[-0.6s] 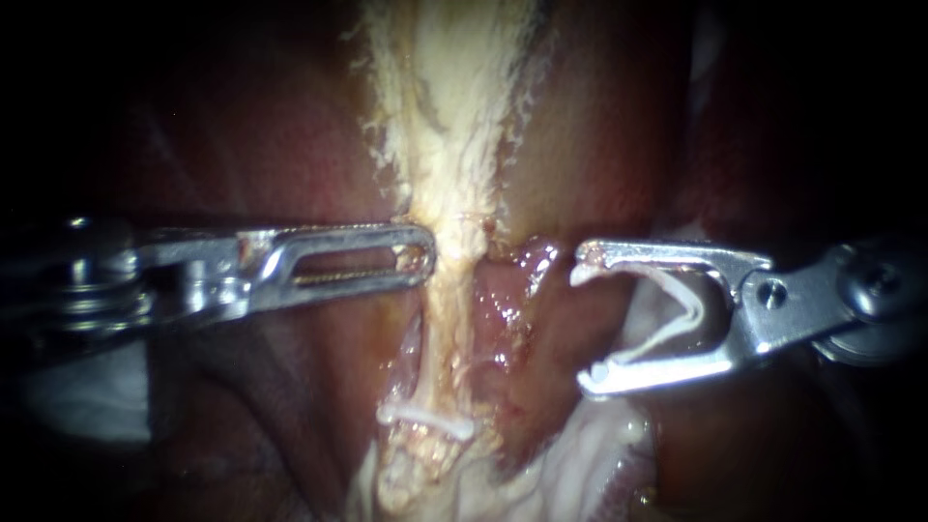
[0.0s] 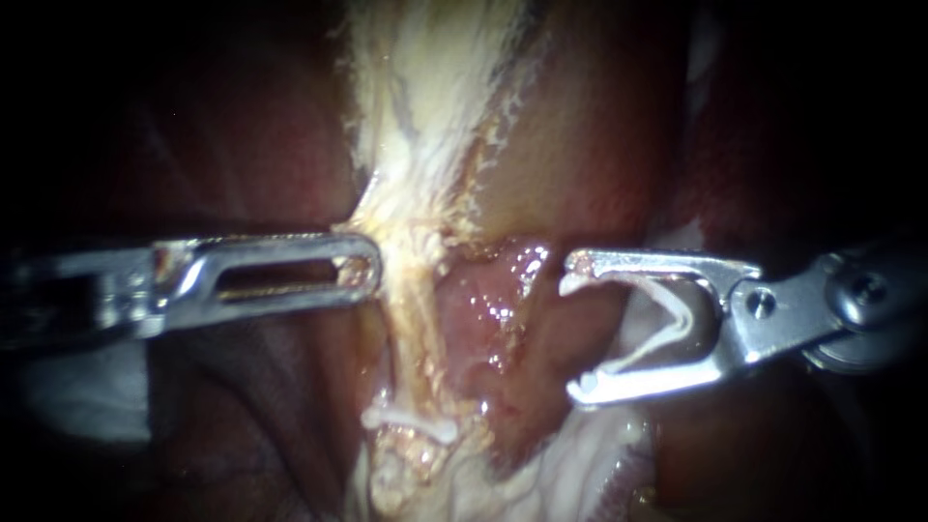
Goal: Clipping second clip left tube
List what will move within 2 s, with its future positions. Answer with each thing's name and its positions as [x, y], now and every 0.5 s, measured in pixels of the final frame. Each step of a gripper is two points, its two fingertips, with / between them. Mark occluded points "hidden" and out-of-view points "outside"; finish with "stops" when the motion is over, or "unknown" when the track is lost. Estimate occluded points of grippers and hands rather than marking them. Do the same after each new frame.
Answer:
open white surgical clip: [632, 325] [510, 397] [451, 403] [416, 421] [393, 434]
closed white surgical clip: [410, 422] [392, 425] [386, 426] stops
left gripper: [378, 271]/[371, 257] [354, 267]/[347, 254] [351, 271]/[344, 258] stops
right gripper: [568, 262]/[571, 393] [452, 336]/[454, 457] [402, 352]/[402, 464] [390, 368]/[364, 477] [377, 381]/[342, 492]

